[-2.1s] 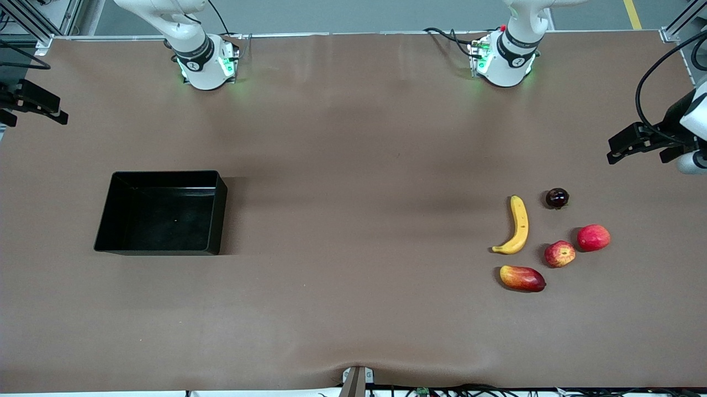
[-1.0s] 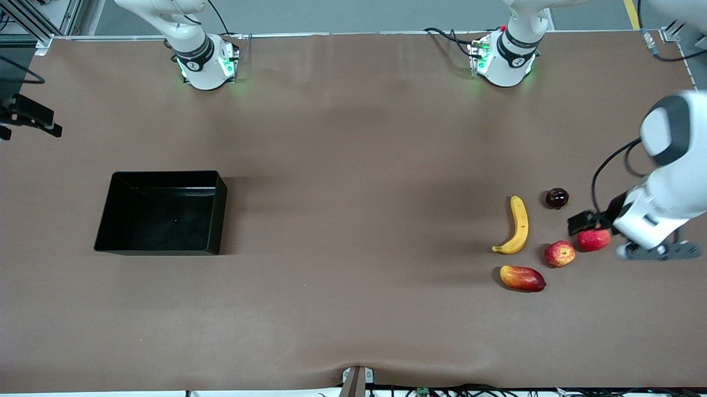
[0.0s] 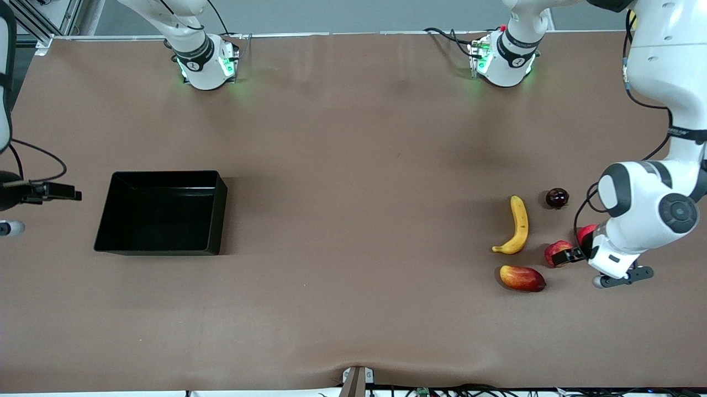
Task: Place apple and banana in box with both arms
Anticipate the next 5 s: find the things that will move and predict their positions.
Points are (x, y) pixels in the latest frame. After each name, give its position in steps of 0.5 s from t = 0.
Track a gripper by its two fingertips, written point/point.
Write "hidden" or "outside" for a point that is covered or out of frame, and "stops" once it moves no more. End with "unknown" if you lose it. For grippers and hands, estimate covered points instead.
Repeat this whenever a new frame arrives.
black box: (161, 213) (161, 213) (161, 213) (164, 212) (170, 209) (209, 213) (282, 219) (352, 217) (382, 215) stops
red-yellow apple: (560, 254) (560, 254) (560, 254) (560, 254) (560, 255) (565, 257) (576, 250) (588, 239) (585, 240) (578, 241) (565, 240)
robot's left gripper: (556, 263)/(585, 256) (552, 261)/(581, 254) (553, 259)/(582, 251) (552, 258)/(574, 252) (552, 258)/(572, 253) (554, 262)/(574, 258) (570, 254)/(592, 249) (579, 242)/(603, 237) (577, 242)/(602, 237) (569, 244)/(594, 240) (568, 246)/(593, 242)
robot's right gripper: (41, 200)/(78, 196) (56, 216)/(88, 212) (88, 218)/(110, 215) (107, 211)/(113, 211) (114, 210)/(116, 210) (149, 221)/(150, 221) (228, 218)/(230, 218) (293, 213)/(296, 213) (328, 211)/(332, 211) (305, 230)/(332, 230) (226, 237)/(262, 241)

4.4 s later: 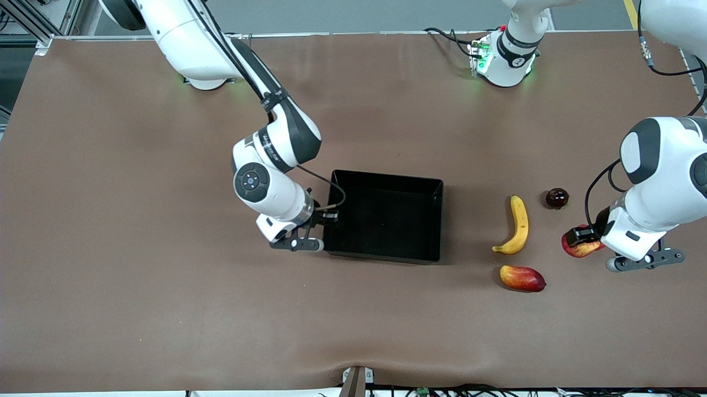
red-yellow apple: (581, 241) (568, 240) (555, 239) (545, 237) hidden hidden hidden hidden (403, 198) stops
robot's left gripper: (571, 244)/(596, 240) (569, 246)/(595, 242) (550, 244)/(575, 239) (519, 237)/(543, 230) (456, 221)/(479, 213) (411, 211)/(432, 204) (400, 205)/(421, 203) (394, 200)/(414, 198) (393, 215)/(424, 211) (472, 233)/(507, 232) (500, 224)/(531, 227)
robot's right gripper: (316, 225)/(338, 225) (251, 235)/(286, 237) (153, 205)/(192, 212) (81, 151)/(124, 157) (37, 124)/(81, 127) (17, 123)/(64, 120) (10, 123)/(59, 120) stops

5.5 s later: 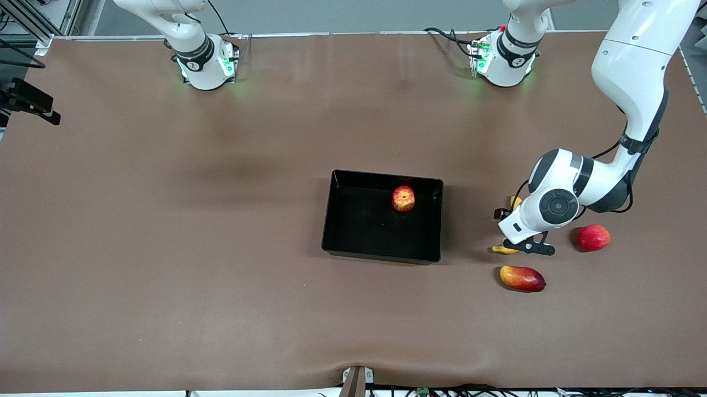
yellow banana: (516, 227) (516, 227) (516, 227) (501, 230) (439, 217) (376, 202) (373, 207) (372, 212) (371, 215) (365, 220) (365, 221)
robot's left gripper: (503, 218)/(534, 223) (512, 218)/(536, 222) (518, 222)/(529, 224) (504, 225)/(516, 225) (430, 194)/(443, 193) (372, 190)/(384, 189) (368, 201)/(379, 200) (372, 204)/(383, 203) (371, 208)/(381, 208) (365, 212)/(382, 212) (394, 233)/(429, 232)

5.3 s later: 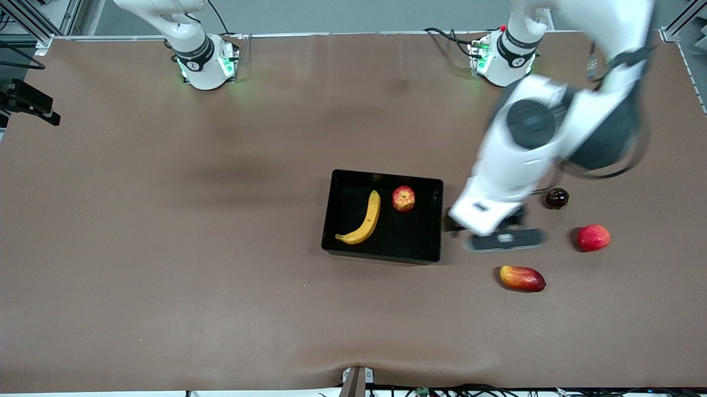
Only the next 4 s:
robot's left gripper: (454, 235)/(495, 231) (568, 218)/(611, 212) (597, 177)/(643, 169) (594, 154)/(643, 149) (591, 148)/(640, 145) (585, 140)/(633, 137) stops

